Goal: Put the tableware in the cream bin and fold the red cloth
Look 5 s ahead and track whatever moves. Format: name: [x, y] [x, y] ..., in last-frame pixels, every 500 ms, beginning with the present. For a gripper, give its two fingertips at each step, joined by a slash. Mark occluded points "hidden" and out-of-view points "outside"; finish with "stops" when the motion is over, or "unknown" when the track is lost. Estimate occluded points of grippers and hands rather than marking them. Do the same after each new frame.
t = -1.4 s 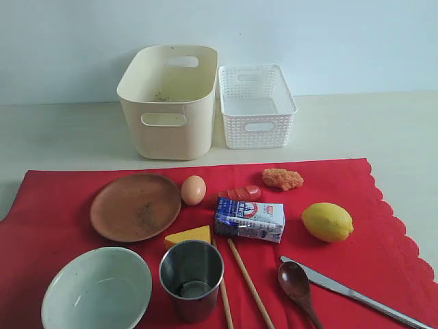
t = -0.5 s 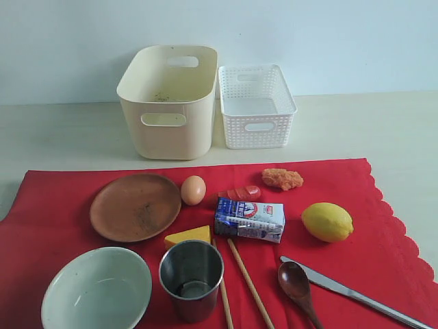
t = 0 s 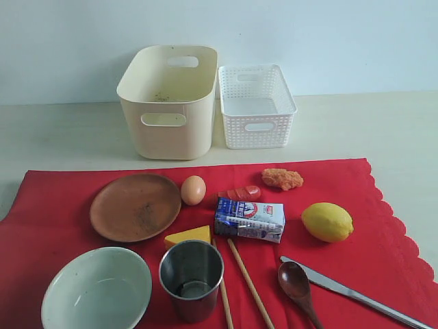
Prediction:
robot's right gripper: outside outside outside outside outside outside outside [432, 141]/[432, 141] [363, 163]/[371, 162] [315, 161]/[339, 148] [281, 166]/[298, 145]

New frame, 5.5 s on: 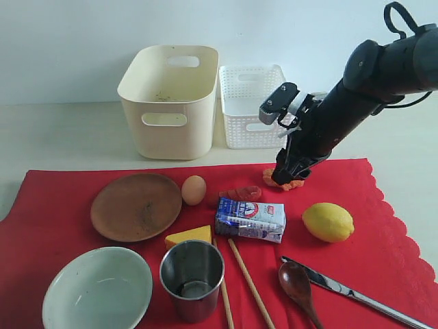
orange fried chicken piece: [283, 179] [282, 178] [281, 177] [280, 177] [276, 159] [272, 66] [251, 79] [247, 114] [254, 125] stops
robot's right gripper: [275, 182]/[290, 162] [278, 189]/[289, 174] [279, 185]/[288, 175] [275, 191]/[292, 176] [277, 187]/[291, 177] [267, 75]/[285, 68] [245, 80]/[261, 76] [241, 118]/[257, 112] [244, 82]/[268, 73] [266, 67]/[295, 59] [288, 101]/[319, 94]

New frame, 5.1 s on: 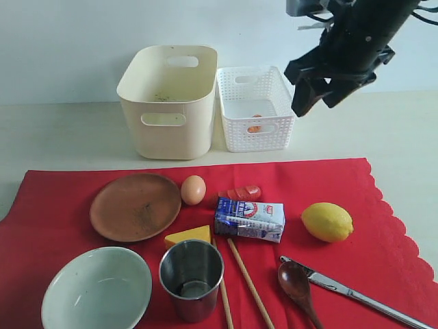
yellow lemon: [327, 222] [327, 222] [327, 222] [327, 222] [322, 211] [297, 149] [266, 79] [245, 93] [245, 104] [250, 98] [250, 99]
robot's right gripper: [296, 114]/[327, 106] [323, 183]/[354, 171] [321, 211]/[352, 190] [318, 243]/[347, 223] [316, 238]/[342, 223] [285, 157]/[314, 147] [247, 84]/[272, 77] [236, 109]/[258, 101] [232, 102]/[259, 92] [244, 79]/[274, 70] [244, 60]/[276, 57]

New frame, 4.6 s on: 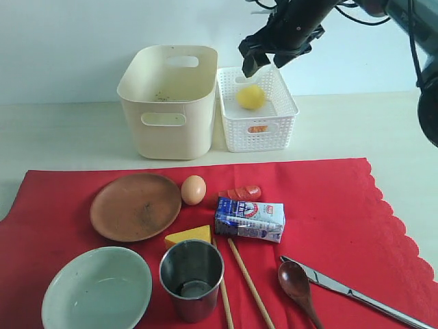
blue and white milk carton: [250, 220] [250, 220] [250, 220] [250, 220] [250, 220] [250, 220] [248, 200] [244, 166] [245, 56] [264, 40] [259, 78]
robot's right gripper: [246, 74]/[276, 66] [245, 64]/[276, 61] [260, 83]/[293, 79] [275, 130]/[306, 121] [241, 214]/[254, 181] [246, 243]/[255, 205] [250, 245]/[258, 217] [243, 202]/[255, 175] [234, 75]/[261, 56] [245, 54]/[273, 49] [243, 91]/[267, 86]

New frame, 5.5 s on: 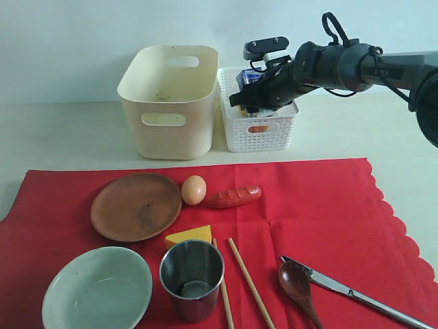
blue and white milk carton: [255, 94] [236, 108] [236, 108] [236, 108] [236, 108] [236, 108] hidden hidden hidden [236, 108] [236, 108]
red sausage: [235, 197] [235, 197] [235, 197] [235, 197] [235, 197] [235, 197] [236, 197] [235, 176] [239, 120] [258, 63] [272, 52]
robot's right gripper: [241, 105]/[265, 101] [235, 73]/[272, 67] [237, 63]/[275, 57] [230, 83]/[265, 81] [203, 133]/[234, 112] [215, 160]/[230, 130] [234, 207]/[237, 176] [233, 197]/[237, 182] [228, 137]/[233, 121] [251, 75]/[264, 64] [259, 54]/[274, 51]

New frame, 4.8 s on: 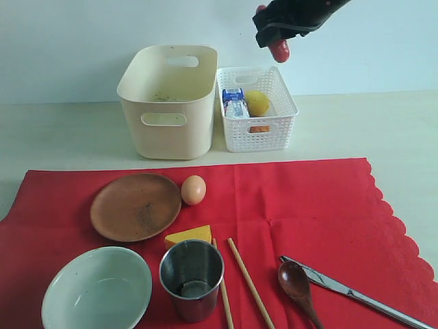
red sausage: [272, 34] [271, 77] [270, 98] [269, 111] [269, 116] stops
brown egg: [194, 190] [194, 190] [194, 190] [194, 190] [194, 190] [194, 190] [194, 190] [197, 181] [212, 136] [250, 92] [274, 74]
robot's right gripper: [258, 43]/[274, 39] [259, 82]/[274, 79] [258, 98]/[275, 94] [253, 84]/[276, 79] [207, 136]/[228, 124] [179, 176]/[207, 163] [177, 192]/[206, 183] [183, 197]/[207, 189] [189, 153]/[214, 143] [240, 94]/[266, 87] [256, 83]/[280, 80]

